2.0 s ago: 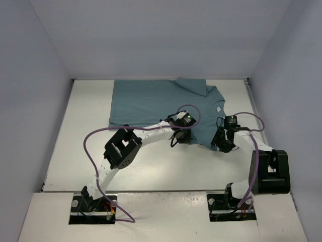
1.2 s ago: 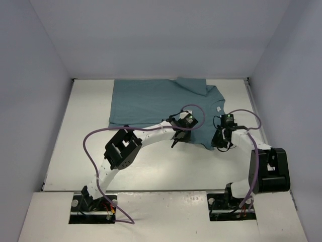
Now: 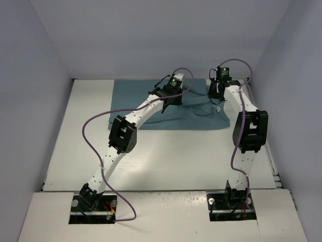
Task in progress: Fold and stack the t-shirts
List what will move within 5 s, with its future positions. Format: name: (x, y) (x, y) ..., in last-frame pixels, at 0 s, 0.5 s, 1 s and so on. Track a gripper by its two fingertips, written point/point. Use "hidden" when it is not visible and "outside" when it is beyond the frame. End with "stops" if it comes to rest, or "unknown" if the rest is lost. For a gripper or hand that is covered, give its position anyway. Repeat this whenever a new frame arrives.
blue-grey t-shirt: (168, 105) (168, 105) (168, 105) (168, 105) (168, 105) (168, 105) (171, 106) (175, 110) stops
robot's left gripper: (180, 103)/(181, 103) (182, 101)/(183, 101) (180, 99)/(181, 99) (179, 97)/(180, 97) (153, 97)/(164, 97) (120, 123)/(132, 123) (114, 133)/(125, 132) (110, 126)/(121, 126) (115, 123)/(123, 123) (117, 124)/(124, 124) (110, 118)/(120, 121)
robot's right gripper: (209, 97)/(211, 97) (214, 90)/(215, 90) (211, 95)/(212, 95) (209, 88)/(211, 88) (205, 88)/(212, 89) (197, 120)/(203, 121) (203, 125)/(209, 127) (204, 128)/(211, 130) (203, 125)/(210, 126) (203, 127)/(210, 128) (203, 128)/(210, 130)

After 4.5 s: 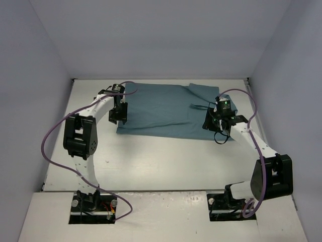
robot's left gripper: (117, 124)/(124, 124) (110, 118)/(120, 121) (119, 121)/(129, 127) (122, 122)/(131, 128) (122, 123)/(132, 129) (122, 122)/(131, 128) (121, 111)/(131, 116) (122, 99)/(132, 102) (121, 113)/(133, 113) (120, 125)/(131, 125) (121, 126)/(132, 125)
robot's right gripper: (203, 127)/(210, 128) (203, 128)/(210, 130) (193, 128)/(199, 129) (172, 129)/(178, 128) (169, 130)/(175, 129) (167, 131)/(173, 131) (167, 130)/(172, 130) (167, 131)/(172, 130) (190, 116)/(196, 117) (222, 127)/(227, 130) (228, 132)/(233, 135)

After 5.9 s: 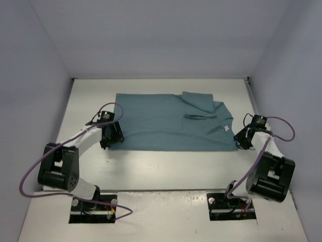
robot's left gripper: (110, 146)/(121, 141) (108, 124)/(121, 120) (115, 140)/(127, 137) (119, 140)/(131, 139) (118, 141)/(130, 140) (120, 134)/(132, 134) (159, 107)/(170, 104) (185, 119)/(193, 112) (185, 119)/(193, 112) (178, 114)/(188, 112) (179, 114)/(187, 117)
robot's right gripper: (235, 141)/(239, 145) (223, 111)/(227, 113) (217, 118)/(222, 120) (205, 114)/(211, 114) (195, 114)/(204, 111) (198, 117)/(206, 113) (210, 110)/(215, 111) stops

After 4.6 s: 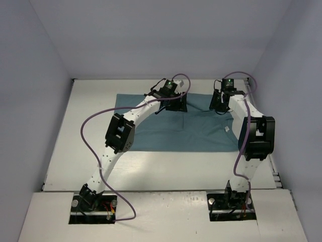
robot's left gripper: (178, 112)/(188, 112) (178, 115)/(187, 118) (164, 120)/(174, 123) (152, 137)/(162, 141) (152, 134)/(162, 138) (152, 133)/(162, 138) (152, 132)/(162, 137) (151, 133)/(161, 138) (151, 132)/(161, 136) stops
robot's right gripper: (211, 109)/(216, 111) (211, 110)/(214, 111) (211, 115)/(215, 116) (213, 109)/(219, 110) (210, 108)/(216, 107) (212, 109)/(217, 108) (210, 110)/(214, 109) (211, 110)/(213, 109) (209, 110)/(211, 110) (211, 124)/(213, 124) (216, 126)/(217, 126)

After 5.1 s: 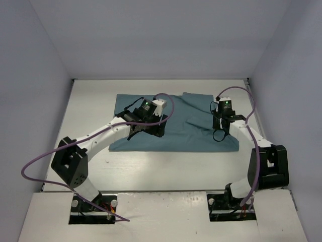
robot's left gripper: (153, 130)/(164, 134) (162, 120)/(173, 122) (149, 133)/(160, 137) (141, 140)/(152, 145) (140, 140)/(151, 145) (140, 140)/(151, 145) (140, 140)/(151, 145) (144, 137)/(154, 142) (173, 120)/(183, 122) (184, 133)/(192, 136) (187, 128)/(192, 131)
robot's right gripper: (216, 126)/(217, 126) (214, 132)/(219, 133) (194, 110)/(204, 109) (189, 117)/(195, 115) (189, 118)/(193, 117) (190, 119)/(191, 118) (188, 123)/(189, 123) (185, 133)/(192, 131) (213, 113)/(220, 114) (215, 118)/(221, 120) (213, 122)/(218, 123)

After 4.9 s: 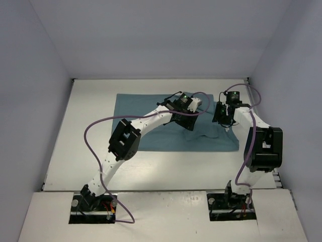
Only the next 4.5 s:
robot's left gripper: (187, 128)/(193, 131) (188, 130)/(190, 131) (189, 127)/(190, 127) (188, 127)/(189, 128) (188, 126)/(189, 127) (187, 123)/(189, 125) (176, 105)/(185, 111) (191, 116)/(198, 118) (188, 125)/(195, 126) (166, 114)/(178, 118)
robot's right gripper: (213, 122)/(219, 123) (213, 122)/(218, 124) (213, 120)/(217, 121) (211, 122)/(216, 122) (215, 119)/(216, 119) (219, 115)/(220, 115) (220, 104)/(225, 106) (212, 120)/(215, 121) (215, 124)/(218, 126) (210, 116)/(216, 118)

